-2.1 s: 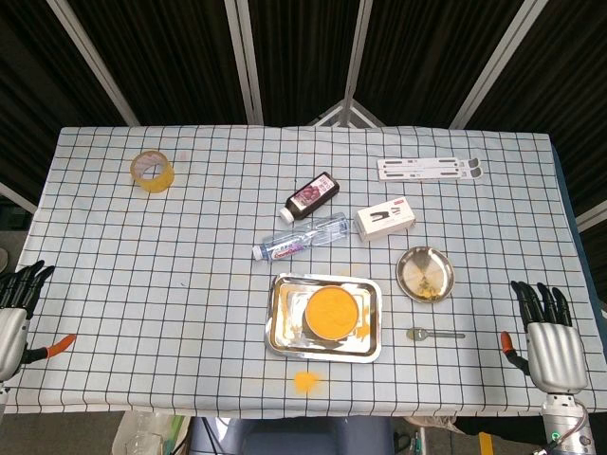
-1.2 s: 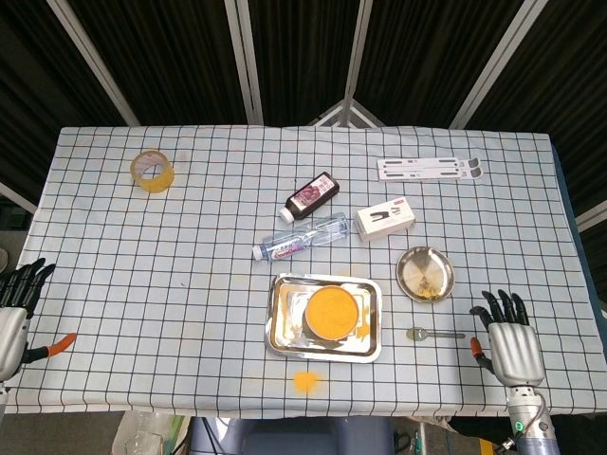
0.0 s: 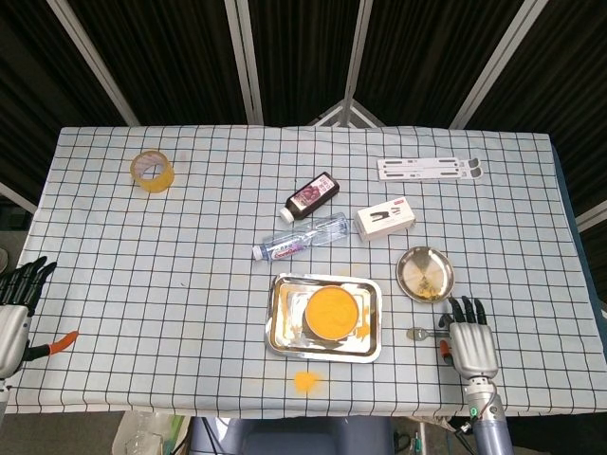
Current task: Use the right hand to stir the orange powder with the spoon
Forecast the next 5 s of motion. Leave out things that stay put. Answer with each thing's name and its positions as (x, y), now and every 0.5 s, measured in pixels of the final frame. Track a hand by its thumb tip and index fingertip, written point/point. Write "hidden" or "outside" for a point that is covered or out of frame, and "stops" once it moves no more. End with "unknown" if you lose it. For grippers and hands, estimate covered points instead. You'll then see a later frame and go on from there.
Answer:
metal spoon: (434, 335) (434, 335) (434, 335) (433, 337) (432, 331) (417, 317) (386, 308) (364, 310) (358, 312) stops
right hand: (443, 341)/(441, 325) (447, 339)/(446, 332) (448, 339)/(447, 333) (446, 341)/(444, 336) (445, 336)/(444, 329) (430, 320)/(429, 313) (400, 310)/(399, 302) (379, 311)/(377, 303) (372, 313)/(370, 305) stops

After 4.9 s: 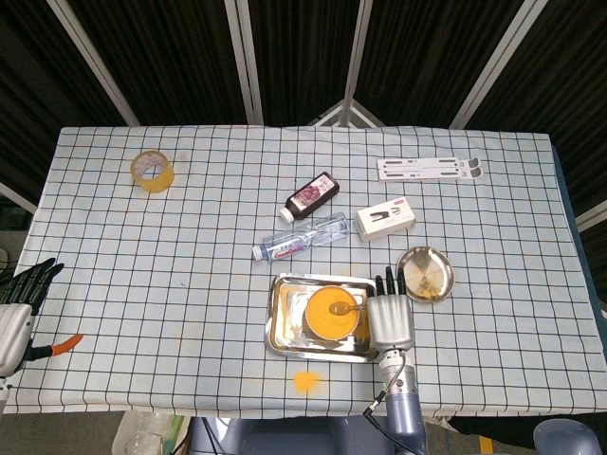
robot's right hand: (376, 293) (377, 297) (379, 301) (372, 300) (372, 302) stops

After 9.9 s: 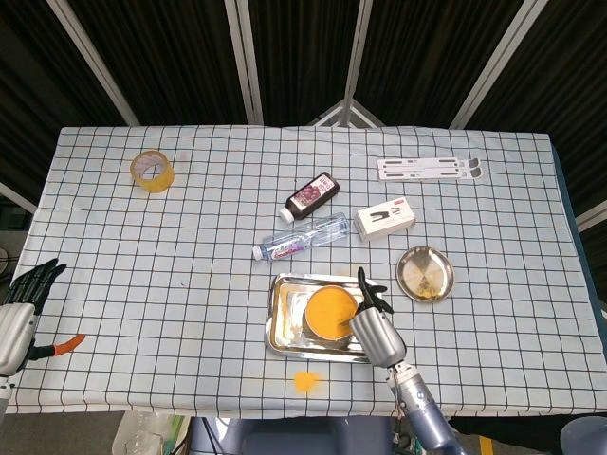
metal spoon: (359, 316) (358, 310) (350, 304) (362, 314) (358, 310) (354, 303) (350, 299) (346, 305) (344, 308) stops
right hand: (363, 316)/(360, 308) (363, 310)/(361, 301) (357, 303)/(354, 297) (370, 313)/(367, 305) (366, 309)/(363, 301) (361, 302)/(358, 296) (358, 299)/(355, 292) (354, 306)/(350, 299) stops

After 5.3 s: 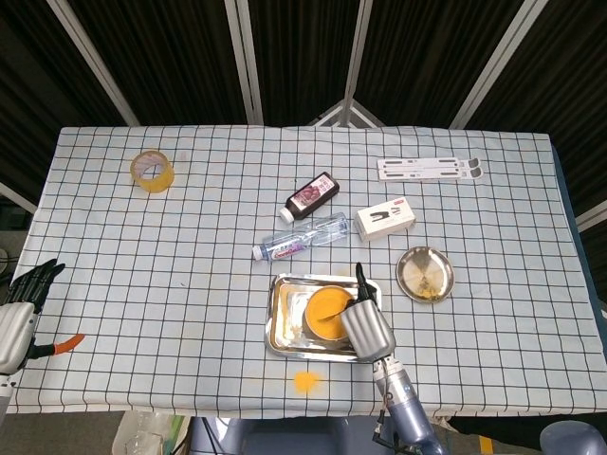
metal spoon: (342, 312) (344, 312) (347, 318) (349, 321) (352, 309) (360, 307) (359, 312) (352, 307) (355, 306) (360, 306) (367, 297)
right hand: (354, 310)/(350, 304) (356, 309)/(352, 302) (359, 314)/(355, 308) (362, 317)/(358, 311) (364, 307)/(360, 301) (371, 305)/(368, 298) (370, 309)/(367, 302) (361, 304)/(359, 297) (363, 303)/(361, 296) (368, 304)/(365, 297) (378, 296)/(375, 289)

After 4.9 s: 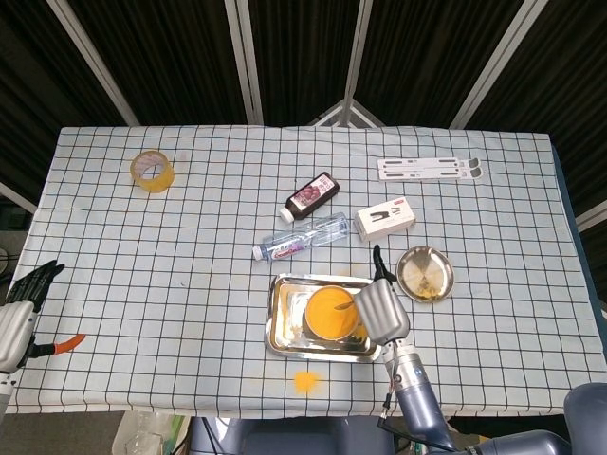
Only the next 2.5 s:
metal spoon: (358, 301) (402, 282) (438, 282) stops
right hand: (369, 300)/(366, 293) (415, 281)/(413, 275) (452, 284)/(451, 278) (455, 285)/(453, 276) (453, 283)/(451, 255) (469, 283)/(464, 249)

